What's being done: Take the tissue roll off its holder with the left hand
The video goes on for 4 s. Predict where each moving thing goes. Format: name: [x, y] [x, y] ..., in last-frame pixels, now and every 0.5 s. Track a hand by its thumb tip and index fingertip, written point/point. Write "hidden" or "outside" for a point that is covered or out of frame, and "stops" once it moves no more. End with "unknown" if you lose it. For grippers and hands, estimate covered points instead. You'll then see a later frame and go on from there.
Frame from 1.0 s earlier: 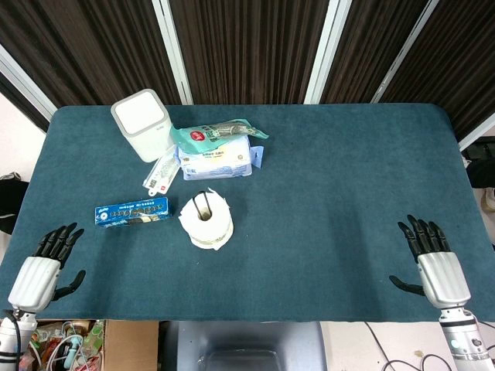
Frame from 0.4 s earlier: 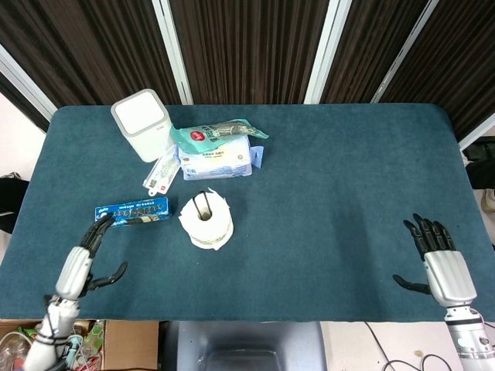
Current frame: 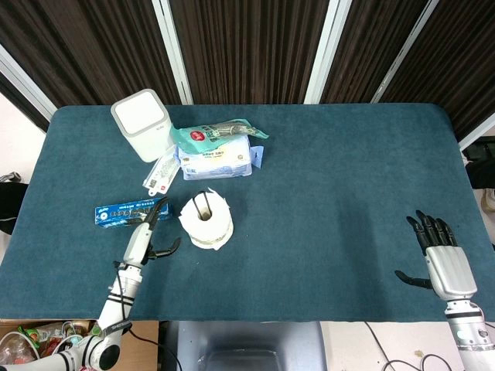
white tissue roll: [207, 220] [213, 217] [224, 221] [219, 215] [199, 183] [153, 165] [128, 204] [145, 246] [147, 236]
black wire roll holder: [208, 221] [213, 218] [224, 221] [223, 218] [219, 204] [214, 199] stops
left robot hand: [179, 239]/[166, 199] [207, 240]/[196, 199] [217, 242]/[209, 199] [213, 234]/[201, 195] [192, 210]/[171, 163] [147, 198]/[120, 148] [124, 235]/[101, 191] [139, 272]/[127, 229] [137, 251]/[126, 213]

